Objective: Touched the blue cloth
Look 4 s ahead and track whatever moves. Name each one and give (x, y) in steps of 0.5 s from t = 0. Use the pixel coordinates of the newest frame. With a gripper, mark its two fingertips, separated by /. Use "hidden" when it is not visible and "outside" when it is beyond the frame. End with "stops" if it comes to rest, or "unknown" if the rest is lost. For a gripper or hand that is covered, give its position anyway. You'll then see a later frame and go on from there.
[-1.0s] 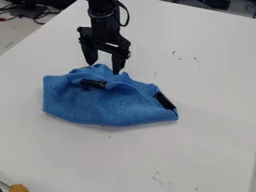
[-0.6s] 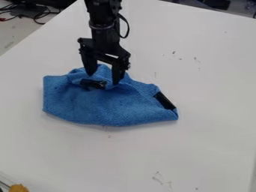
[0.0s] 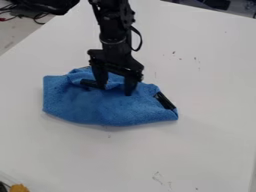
black robot gripper: (102, 87)/(128, 95) (98, 78)/(122, 87) (97, 75)/(115, 83) (92, 77)/(117, 86) (91, 78)/(117, 85) (96, 87)/(117, 93) (102, 88)/(111, 90) (103, 86)/(110, 88) (104, 84)/(109, 85)

